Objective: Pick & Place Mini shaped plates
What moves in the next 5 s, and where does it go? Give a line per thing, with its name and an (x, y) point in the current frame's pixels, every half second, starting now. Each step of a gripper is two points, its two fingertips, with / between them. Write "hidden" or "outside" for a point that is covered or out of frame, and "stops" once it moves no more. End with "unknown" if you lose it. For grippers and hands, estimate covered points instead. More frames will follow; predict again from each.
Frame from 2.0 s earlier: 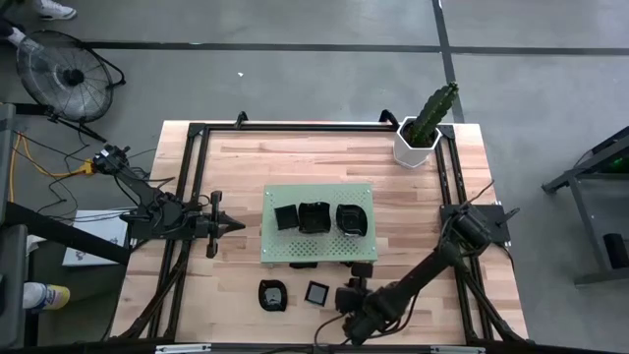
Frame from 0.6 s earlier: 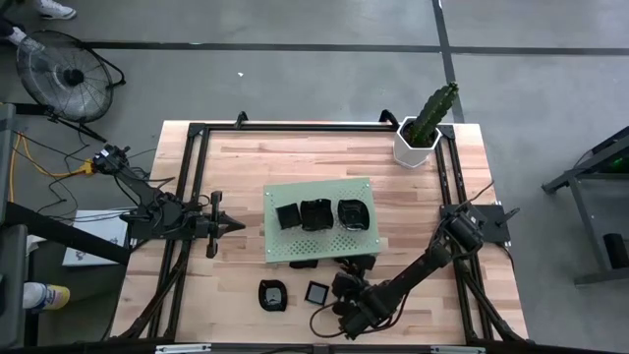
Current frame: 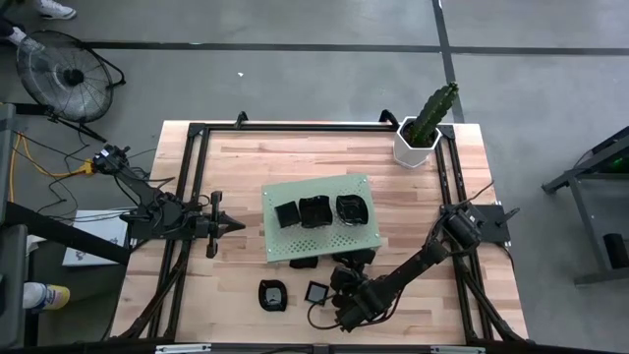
black rounded mini plate: (354, 252) (353, 251) (351, 251) (347, 258) (340, 269) (333, 280) (334, 253) (338, 226) (348, 202) (362, 205) (355, 207)
robot's right gripper: (339, 265)/(341, 258) (338, 262)/(341, 256) (340, 261)/(341, 260) (339, 274)/(339, 274) (337, 296)/(337, 296) (336, 294)/(336, 294) (345, 261)/(345, 261) (337, 238)/(337, 238) (352, 213)/(352, 213) (365, 217)/(365, 217) (357, 218)/(357, 218)

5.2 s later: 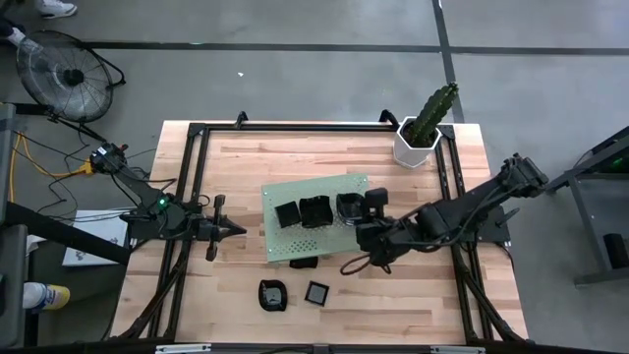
robot's right gripper: (356, 220)/(356, 220) (357, 225)/(357, 225) (357, 223)/(357, 223) (357, 222)/(355, 217) (354, 224)/(353, 215) (357, 221)/(358, 208) (349, 266)/(348, 253) (340, 311)/(337, 298) (339, 310)/(333, 301) (332, 302)/(325, 295) (331, 300)/(323, 295)

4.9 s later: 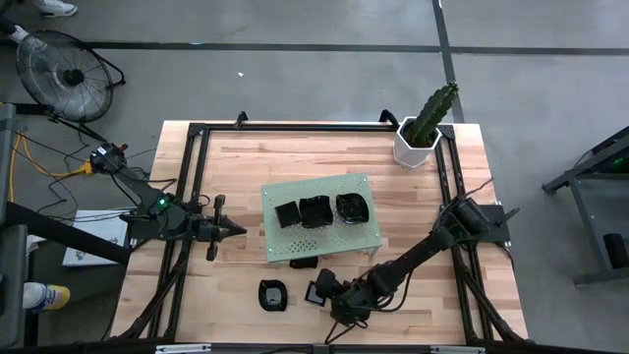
black square mini plate: (316, 293) (317, 292) (317, 292) (317, 291) (319, 296) (312, 297) (301, 278) (297, 272) (295, 270) (298, 280) (301, 291)
robot's left gripper: (246, 232)/(246, 232) (247, 232)/(247, 232) (247, 232)/(247, 232) (247, 232)/(247, 232) (247, 225)/(247, 225) (246, 220)/(246, 220) (245, 217)/(245, 217) (262, 243)/(262, 243) (270, 274)/(270, 274) (275, 279)/(275, 279) (277, 279)/(276, 279)
robot's right gripper: (331, 300)/(324, 295) (329, 298)/(324, 294) (327, 297)/(326, 296) (325, 296)/(325, 296) (328, 299)/(328, 299) (322, 299)/(322, 299) (311, 280)/(311, 280) (306, 268)/(306, 268) (303, 272)/(303, 272) (302, 288)/(302, 288) (311, 298)/(311, 298)

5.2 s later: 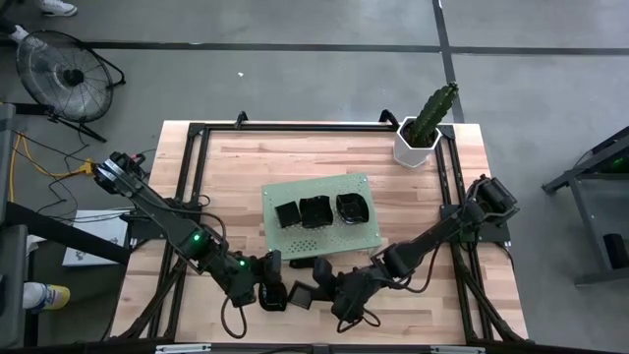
black square mini plate: (302, 295) (301, 294) (300, 294) (300, 294) (300, 294) (300, 295) (300, 292) (298, 275) (292, 243) (285, 216) (286, 213)
robot's left gripper: (282, 278)/(277, 280) (290, 285)/(280, 287) (294, 287)/(285, 288) (294, 291)/(291, 291) (293, 291)/(292, 291) (293, 291)/(293, 291) (293, 291)/(293, 291) (293, 277)/(293, 277) (285, 243)/(285, 243) (282, 217)/(282, 217) (277, 215)/(277, 215)
robot's right gripper: (311, 298)/(311, 298) (309, 296)/(309, 296) (309, 296)/(309, 296) (309, 296)/(309, 296) (309, 296)/(309, 296) (309, 296)/(309, 296) (310, 296)/(306, 293) (314, 282)/(309, 275) stops

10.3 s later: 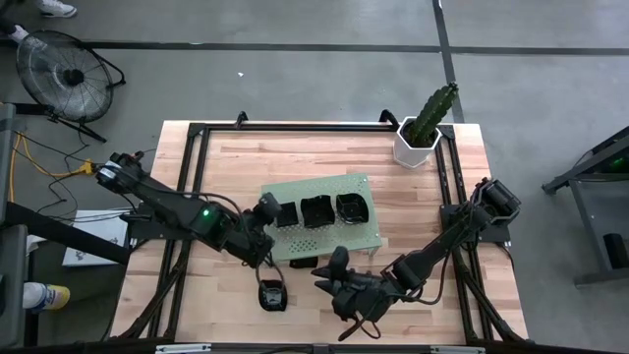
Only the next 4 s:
green perforated rack: (320, 219) (320, 218) (320, 217) (319, 216) (319, 211) (319, 206) stops
black rounded mini plate: (352, 207) (352, 207) (351, 206) (351, 206) (350, 200) (350, 194) stops
black wavy-edged mini plate: (317, 211) (317, 211) (317, 210) (316, 209) (316, 204) (316, 199) stops
black rounded mini plate: (352, 209) (352, 209) (351, 208) (351, 207) (350, 201) (350, 196) stops
robot's left gripper: (279, 211)/(274, 215) (253, 220)/(252, 225) (239, 223)/(239, 224) (244, 223)/(245, 224) (247, 228)/(247, 229) stops
robot's right gripper: (315, 283)/(312, 273) (317, 297)/(314, 285) (314, 304)/(311, 293) (307, 287)/(305, 276) (306, 277)/(305, 266) (307, 273)/(307, 262) (309, 271)/(308, 266) (308, 269)/(308, 268) (311, 277)/(311, 276)

